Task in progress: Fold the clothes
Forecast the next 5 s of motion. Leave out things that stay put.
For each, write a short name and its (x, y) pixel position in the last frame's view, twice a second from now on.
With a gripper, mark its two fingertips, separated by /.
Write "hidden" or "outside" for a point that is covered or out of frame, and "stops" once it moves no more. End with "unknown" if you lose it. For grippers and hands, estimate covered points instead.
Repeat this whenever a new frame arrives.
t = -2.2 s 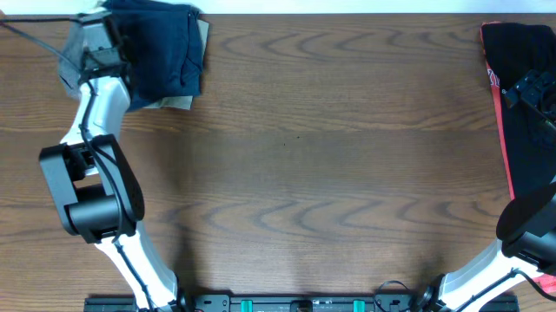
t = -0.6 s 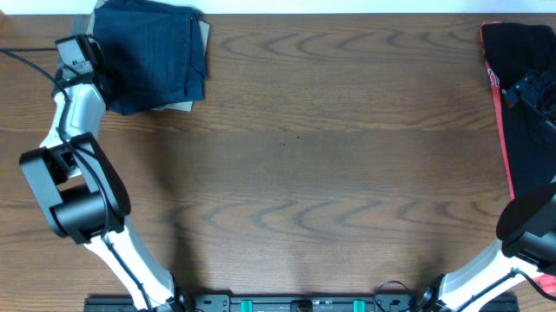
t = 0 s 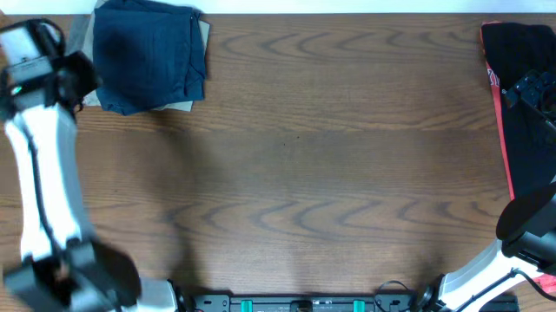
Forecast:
robot's left gripper: (73, 80)/(91, 69) (136, 141)/(166, 126) (189, 203)/(230, 200) (188, 206)/(229, 204) (193, 180)/(234, 194) (180, 170)/(223, 184) (173, 166)/(219, 181) (176, 169)/(220, 183) (155, 173)/(201, 176) (148, 174)/(194, 175) (148, 174)/(194, 175)

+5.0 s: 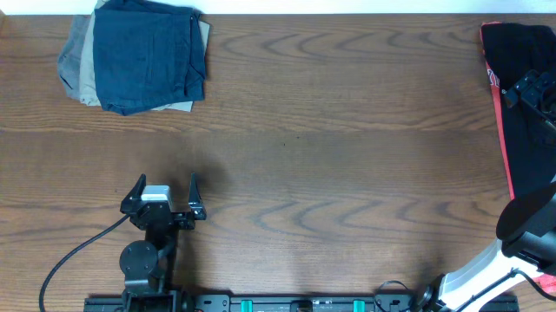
robot's right gripper: (515, 106)/(554, 139) (515, 106)/(554, 139) (505, 84)/(551, 116) (472, 88)/(531, 114) (463, 121)/(517, 145) (416, 166)/(461, 169) (400, 172)/(442, 168) (415, 170)/(458, 176) (416, 171)/(465, 175) (411, 173)/(460, 174) (411, 173)/(460, 173)

